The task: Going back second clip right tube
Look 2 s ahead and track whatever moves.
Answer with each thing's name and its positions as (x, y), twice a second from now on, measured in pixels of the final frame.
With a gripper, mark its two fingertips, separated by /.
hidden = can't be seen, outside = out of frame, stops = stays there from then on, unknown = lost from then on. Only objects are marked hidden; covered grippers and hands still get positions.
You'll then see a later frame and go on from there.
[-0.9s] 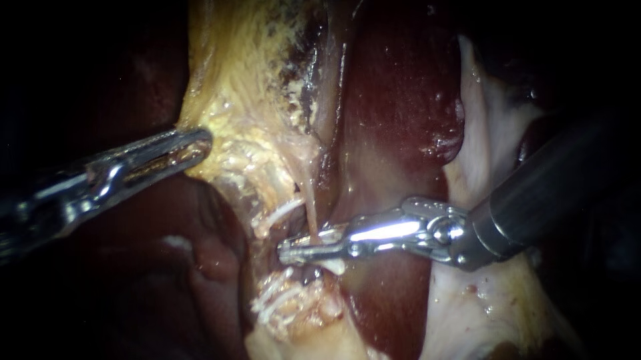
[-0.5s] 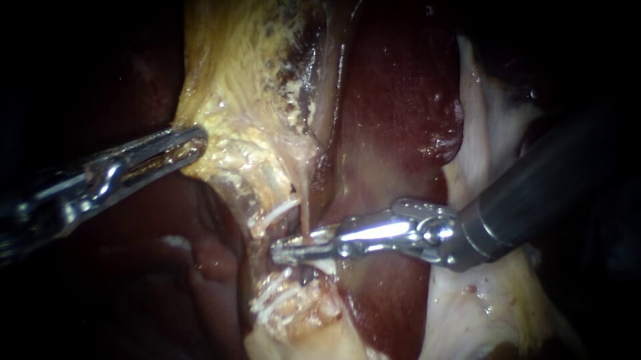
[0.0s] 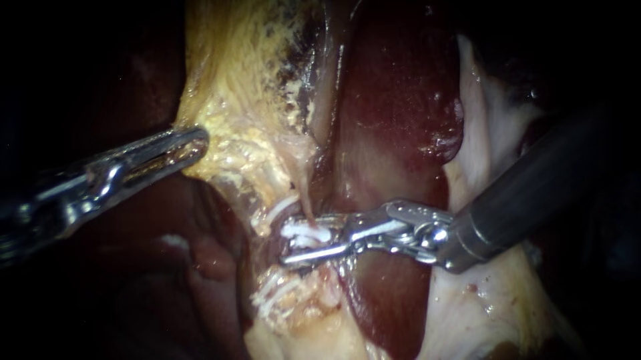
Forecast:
white surgical clip: (306, 234) (308, 236) (310, 238) (313, 242) (325, 248)
yellowish gallbladder: (255, 98) (255, 98) (255, 98) (257, 99) (285, 101)
left gripper: (205, 133)/(204, 149) (205, 133)/(204, 149) (204, 132)/(203, 149) (210, 134)/(209, 151) (258, 141)/(257, 156)
right gripper: (285, 222)/(282, 262) (315, 208)/(315, 254) (344, 194)/(348, 245) (372, 169)/(376, 227) (382, 161)/(387, 223)

